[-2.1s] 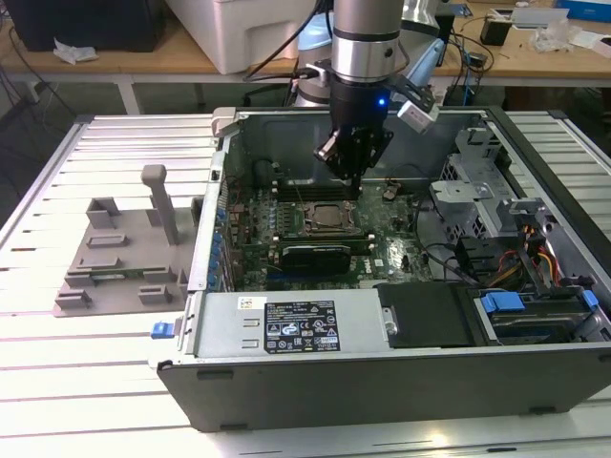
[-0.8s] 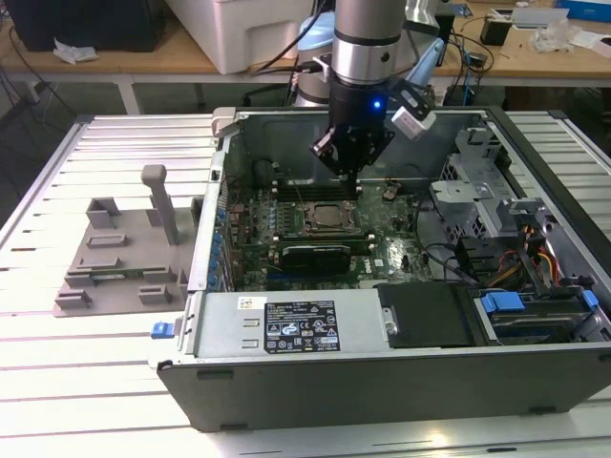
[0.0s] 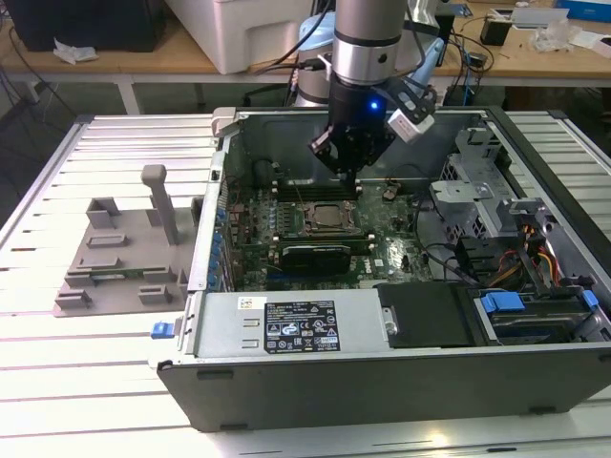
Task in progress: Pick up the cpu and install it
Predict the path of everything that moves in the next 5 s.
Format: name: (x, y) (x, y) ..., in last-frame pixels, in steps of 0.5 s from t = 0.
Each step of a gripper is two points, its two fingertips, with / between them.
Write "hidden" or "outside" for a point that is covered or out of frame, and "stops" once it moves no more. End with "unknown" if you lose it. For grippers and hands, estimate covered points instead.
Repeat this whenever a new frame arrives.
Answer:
gripper: (347, 187)/(347, 187) (346, 182)/(346, 182) (346, 180)/(346, 181) (346, 181)/(346, 181) (346, 181)/(345, 181) (341, 181)/(341, 181) (335, 181)/(334, 181) (317, 180)/(316, 180) (311, 183)/(310, 183) (311, 185)/(311, 185) (312, 188)/(311, 188)

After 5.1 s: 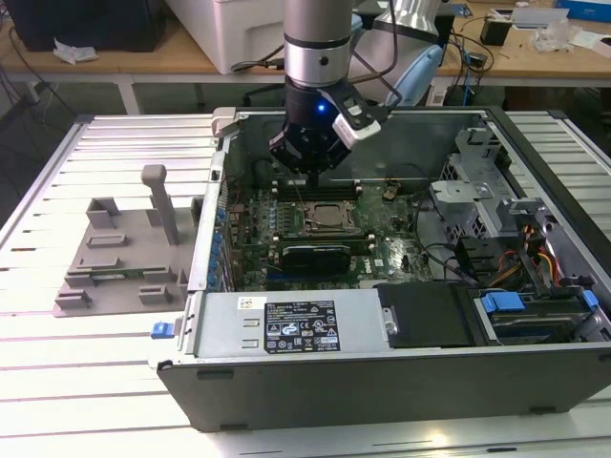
thin metal socket locking lever: (299, 193) (299, 193) (299, 193) (299, 193) (304, 193) (310, 193) (316, 193) (322, 194) stops
gripper: (312, 188)/(311, 188) (312, 189)/(311, 189) (307, 189)/(307, 189) (294, 189)/(294, 189) (281, 183)/(280, 183) (282, 174)/(281, 174) (300, 174)/(300, 174) (302, 174)/(302, 174) (302, 177)/(302, 177) (303, 181)/(303, 181) (305, 182)/(305, 182)

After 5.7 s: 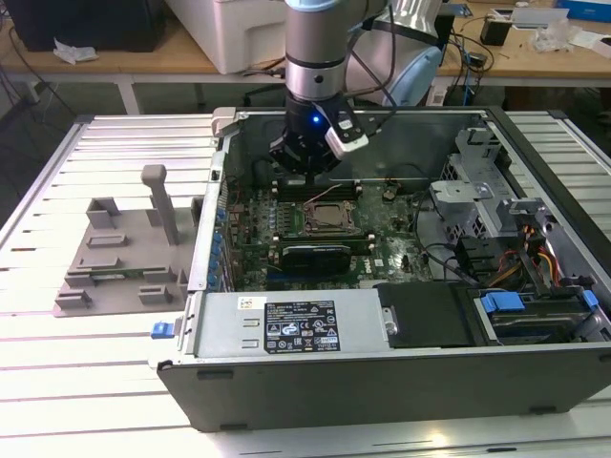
gripper: (308, 188)/(308, 188) (313, 190)/(313, 190) (317, 191)/(316, 191) (321, 193)/(321, 193) (327, 195)/(327, 195) (331, 197)/(330, 197) stops

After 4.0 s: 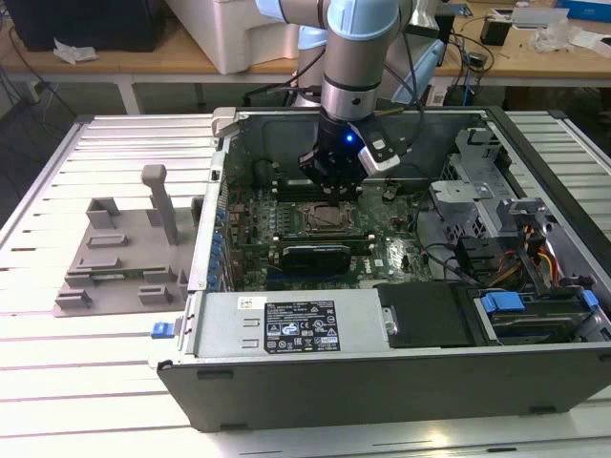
gripper: (332, 201)/(332, 201) (333, 200)/(332, 200) (334, 200)/(334, 200) (335, 198)/(335, 198) (336, 197)/(335, 197) (337, 204)/(337, 204) (338, 212)/(338, 212) (339, 212)/(339, 212) (341, 199)/(340, 199) (342, 191)/(341, 191) (342, 191)/(341, 191)

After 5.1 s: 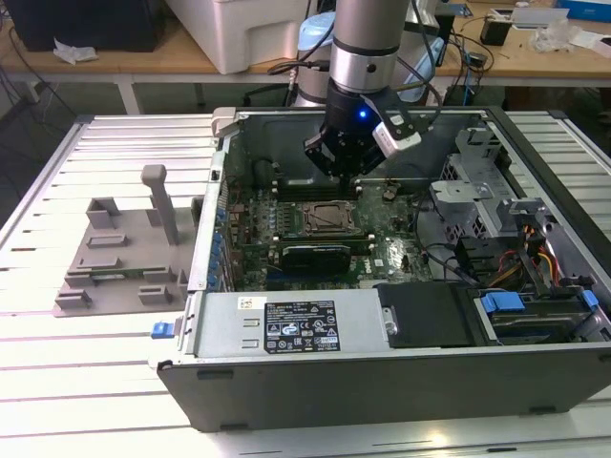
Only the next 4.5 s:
gripper: (342, 191)/(341, 191) (342, 194)/(342, 194) (343, 203)/(343, 203) (342, 207)/(342, 207) (336, 219)/(336, 219) (327, 219)/(326, 219) (322, 223)/(322, 223) (316, 227)/(316, 227) (308, 232)/(308, 232) (302, 233)/(302, 233)

